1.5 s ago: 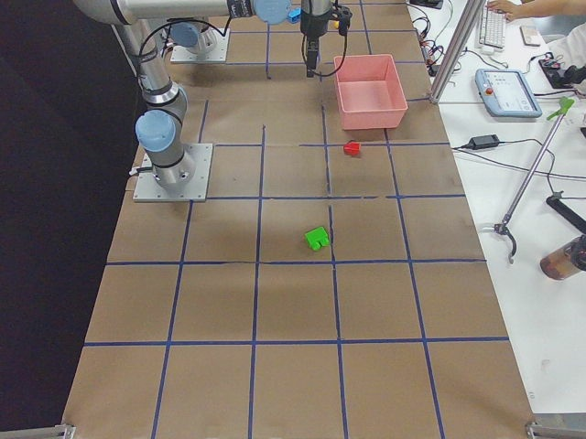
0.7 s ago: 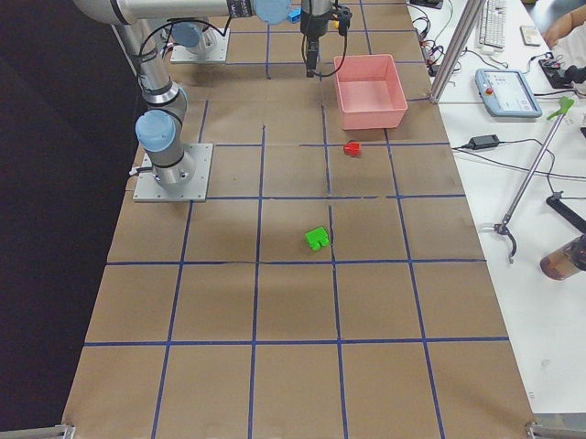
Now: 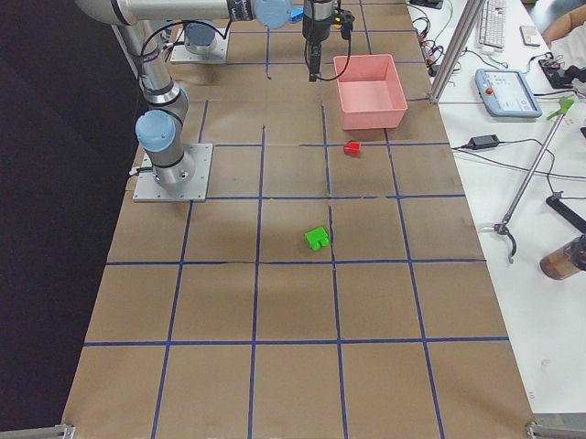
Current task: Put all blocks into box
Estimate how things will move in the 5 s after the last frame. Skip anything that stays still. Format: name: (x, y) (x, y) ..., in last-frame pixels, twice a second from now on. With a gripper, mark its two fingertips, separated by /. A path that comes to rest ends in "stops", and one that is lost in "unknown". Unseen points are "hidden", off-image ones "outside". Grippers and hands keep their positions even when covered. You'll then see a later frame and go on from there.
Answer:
blue block: (296, 15) (296, 15) (296, 15) (296, 15) (296, 15) (296, 15) (296, 15) (296, 15) (298, 14) (305, 13) (313, 12)
robot's left gripper: outside outside outside outside (291, 3)/(303, 11) (294, 10)/(305, 18) (293, 13)/(304, 21) (293, 15)/(304, 23) (295, 17)/(302, 22) (297, 14)/(304, 19) (310, 12)/(317, 18)
robot's right gripper: (313, 63)/(313, 82) (316, 92)/(320, 113) (312, 130)/(322, 155) (303, 183)/(319, 208) (309, 220)/(324, 246) (311, 219)/(325, 243) (314, 220)/(328, 241) (317, 225)/(332, 246) (315, 227)/(330, 247) (315, 228)/(328, 248) (314, 233)/(325, 248)

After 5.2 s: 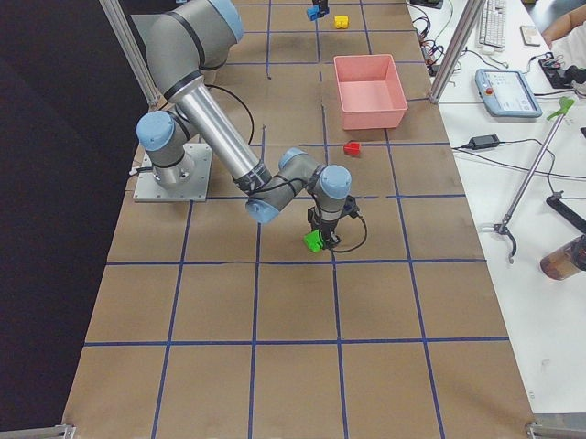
green block: (315, 241) (320, 225) (324, 209) (335, 178) (345, 147) (353, 120) (354, 101) (356, 89) (356, 94) (357, 99) (357, 99)
blue block: (315, 12) (334, 30) (353, 48) (351, 63) (349, 79) (349, 84) (349, 84) (349, 84) (349, 84) (349, 84) hidden
robot's left gripper: (317, 13)/(323, 19) (341, 21)/(348, 28) (354, 47)/(364, 53) (351, 66)/(362, 73) (349, 62)/(364, 71) (353, 43)/(365, 52) (342, 25)/(350, 35) (337, 16)/(340, 26) (339, 14)/(341, 24) (341, 16)/(341, 26) (345, 14)/(344, 25)
robot's right gripper: (315, 234)/(324, 248) (317, 231)/(327, 245) (326, 203)/(333, 219) (338, 169)/(344, 184) (347, 144)/(351, 158) (359, 112)/(362, 124) (363, 89)/(363, 100) (361, 87)/(360, 97) (369, 77)/(369, 92) (377, 80)/(381, 96) (374, 107)/(378, 125)

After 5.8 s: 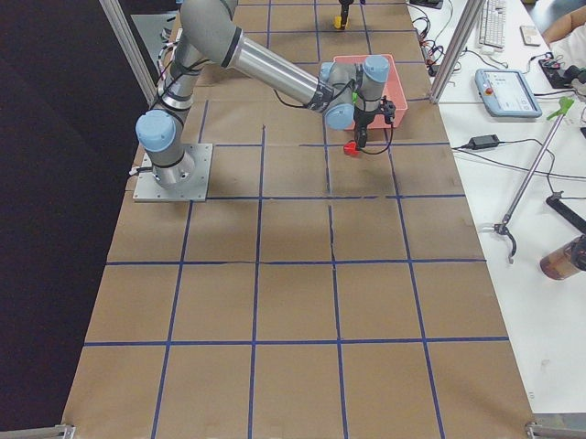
red block: (352, 148) (352, 148) (351, 148) (351, 147) (355, 140) (359, 133) (361, 123) (359, 110) (361, 98) (365, 88) (369, 78)
yellow block: (341, 22) (341, 20) (344, 20) (353, 22) hidden hidden hidden (371, 83) stops
robot's left gripper: (344, 21)/(343, 31) (342, 24)/(342, 32) (343, 21)/(343, 28) (355, 26)/(353, 34) (364, 48)/(365, 57) (360, 69)/(364, 78) (357, 65)/(362, 77) (352, 34)/(357, 46) (338, 4)/(341, 16) outside/(322, 1) outside
robot's right gripper: (357, 132)/(357, 150) (349, 139)/(349, 157) (347, 143)/(347, 157) (350, 145)/(351, 154) (351, 146)/(351, 153) (361, 138)/(362, 145) (361, 120)/(362, 128) (359, 108)/(360, 115) (364, 87)/(364, 94) (365, 81)/(365, 87) (372, 73)/(371, 89)

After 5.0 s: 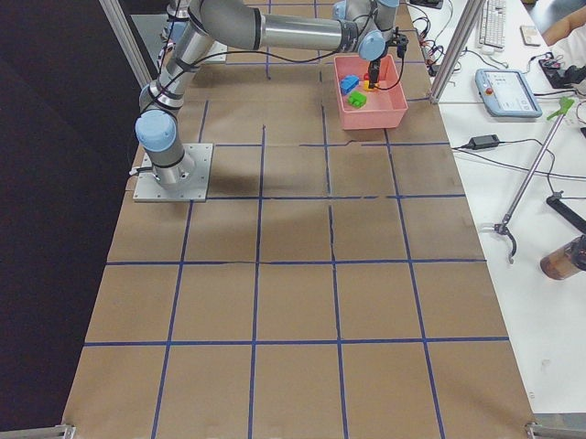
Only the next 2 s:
red block: (369, 78) (376, 105) stops
robot's right gripper: (372, 73)/(371, 89) (371, 72)/(372, 89) (356, 65)/(358, 82) (318, 62)/(319, 79) (302, 64)/(302, 82)

